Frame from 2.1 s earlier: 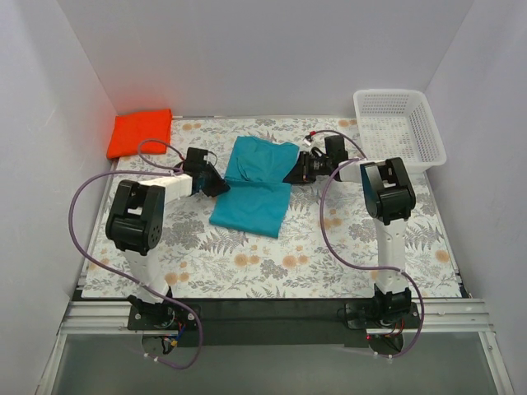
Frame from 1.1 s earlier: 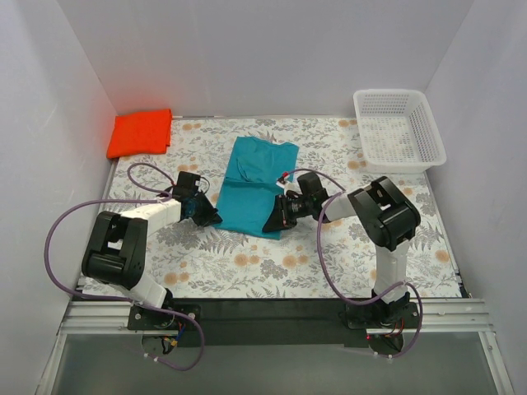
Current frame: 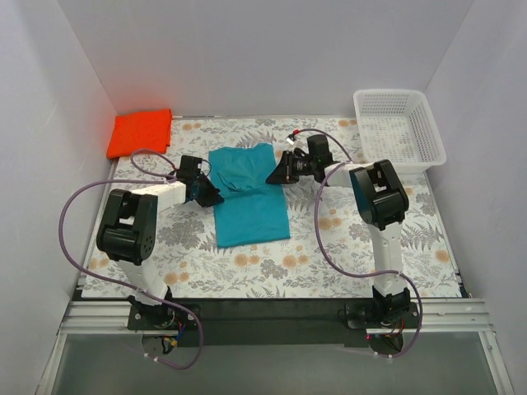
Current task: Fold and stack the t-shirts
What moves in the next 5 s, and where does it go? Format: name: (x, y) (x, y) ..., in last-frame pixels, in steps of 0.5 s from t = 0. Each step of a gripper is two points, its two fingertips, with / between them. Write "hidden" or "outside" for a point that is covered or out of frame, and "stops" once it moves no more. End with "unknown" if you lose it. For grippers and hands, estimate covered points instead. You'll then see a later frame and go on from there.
teal t-shirt: (249, 196) (247, 193) (247, 193) (247, 193) (247, 193) (247, 193) (246, 193) (246, 193) (246, 193) (250, 202) (259, 225)
robot's left gripper: (222, 200)/(223, 199) (214, 195)/(220, 189) (193, 216)/(214, 201) (201, 241)/(219, 231) (202, 245)/(220, 235) (202, 245)/(220, 235) (204, 246)/(222, 236) (211, 243)/(221, 239) (215, 242)/(219, 240) (219, 245)/(221, 245) (228, 280)/(230, 279)
robot's right gripper: (267, 180)/(268, 181) (278, 180)/(280, 181) (281, 198)/(293, 197) (279, 235)/(291, 232) (279, 238)/(289, 235) (280, 237)/(285, 235) (283, 236)/(283, 236) (283, 236)/(283, 236) (282, 236)/(282, 236) (283, 242)/(283, 242) (307, 277)/(307, 277)

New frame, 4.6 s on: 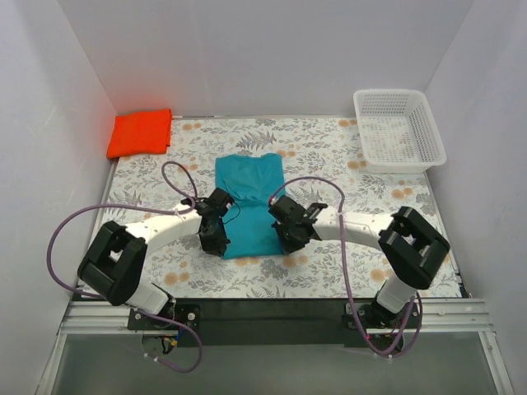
teal t-shirt: (251, 206) (262, 233) (263, 218) (260, 212) (257, 204) (258, 199) (261, 199) (263, 198) (266, 198) (269, 198) (271, 199)
robot's left gripper: (221, 255)/(223, 255) (231, 271)/(233, 271) (232, 232)/(234, 231) (224, 213)/(226, 212) (217, 195)/(218, 193) (225, 187)/(226, 186) (231, 176)/(233, 176) (237, 179)/(239, 178) (241, 172)/(242, 172) (249, 170)/(250, 170) (242, 174)/(262, 172)
robot's right gripper: (287, 253)/(287, 253) (305, 267)/(305, 267) (303, 225)/(303, 225) (291, 196)/(291, 196) (285, 182)/(285, 182) (288, 188)/(288, 188) (296, 185)/(296, 185) (300, 192)/(300, 192) (301, 190)/(301, 190) (306, 199)/(306, 199) (303, 197)/(312, 198)

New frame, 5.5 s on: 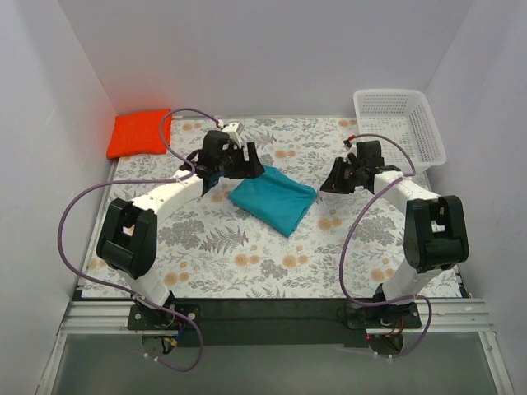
teal t-shirt: (273, 199) (275, 202) (273, 210) (273, 210) (273, 210) (273, 210) (274, 208) stops
robot's left gripper: (245, 170)/(264, 170) (244, 210)/(261, 204) (248, 220)/(271, 213) (226, 195)/(250, 195) (235, 190)/(253, 191) (241, 190)/(258, 189) (240, 181)/(257, 178) (243, 189)/(249, 185) (230, 180)/(244, 169) (243, 202)/(252, 196) (230, 218)/(239, 211)
robot's right gripper: (320, 188)/(323, 189) (310, 198)/(310, 198) (301, 188)/(302, 189) (302, 182)/(307, 181) (289, 183)/(293, 182) (281, 181)/(283, 181) (288, 183)/(290, 183) (289, 183)/(291, 183) (295, 177)/(297, 177) (289, 188)/(291, 188) (297, 197)/(299, 198)

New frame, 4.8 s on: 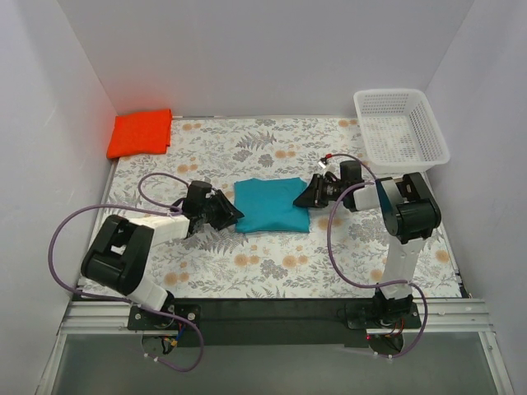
robot's left gripper: (236, 220)/(242, 214) (242, 208)/(252, 202) (242, 231)/(245, 229) (216, 210)/(237, 199) (196, 210)/(222, 202) (198, 210)/(224, 203) (199, 211)/(224, 204) (192, 213)/(218, 202) (177, 223)/(200, 206) (179, 225)/(202, 207) (196, 226)/(216, 207)
robot's right gripper: (294, 201)/(296, 202) (295, 202)/(297, 202) (304, 227)/(306, 227) (273, 209)/(275, 209) (260, 218)/(261, 220) (273, 187)/(274, 188) (286, 189)/(288, 191) (265, 187)/(274, 183) (235, 234)/(245, 222) (238, 234)/(244, 226) (247, 226)/(247, 226)

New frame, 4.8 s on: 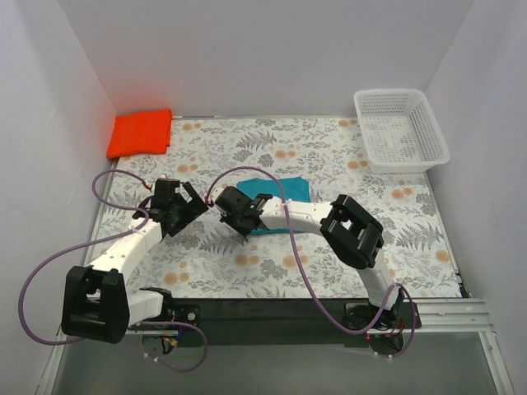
teal t-shirt: (274, 207) (277, 203) (273, 206) (272, 207) (267, 202) (245, 175) (227, 151) (203, 140) (184, 136) (166, 128) (154, 129)
robot's left gripper: (184, 225)/(207, 208) (212, 224)/(227, 202) (231, 219)/(240, 196) (244, 217)/(250, 202) (241, 209)/(242, 208) (217, 171)/(219, 170) (200, 144)/(202, 144) (173, 131)/(175, 132) (155, 122)/(156, 122) (143, 110)/(144, 111) (120, 110)/(123, 111)
robot's right gripper: (243, 227)/(243, 227) (248, 220)/(248, 220) (244, 218)/(244, 218) (242, 221)/(242, 221) (239, 225)/(243, 222) (252, 235)/(262, 224) (265, 256)/(280, 242) (268, 261)/(286, 246) (266, 261)/(285, 247) (263, 259)/(282, 245) (262, 258)/(281, 244)

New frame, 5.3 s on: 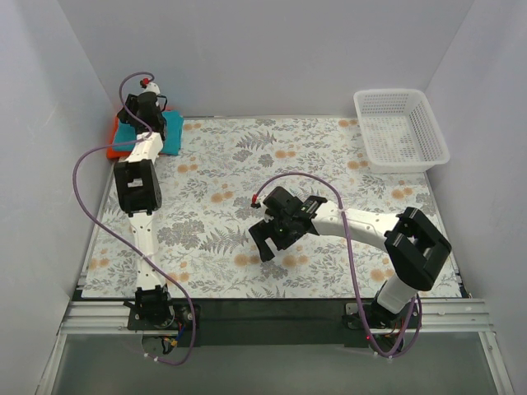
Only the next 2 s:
robot's left gripper: (118, 115)/(128, 117) (120, 126)/(139, 126) (204, 126)/(230, 119) (114, 176)/(140, 156) (99, 213)/(122, 191)
robot's right gripper: (262, 259)/(281, 245) (266, 251)/(286, 238) (319, 182)/(347, 180) (387, 181)/(422, 186) (397, 203)/(433, 209)

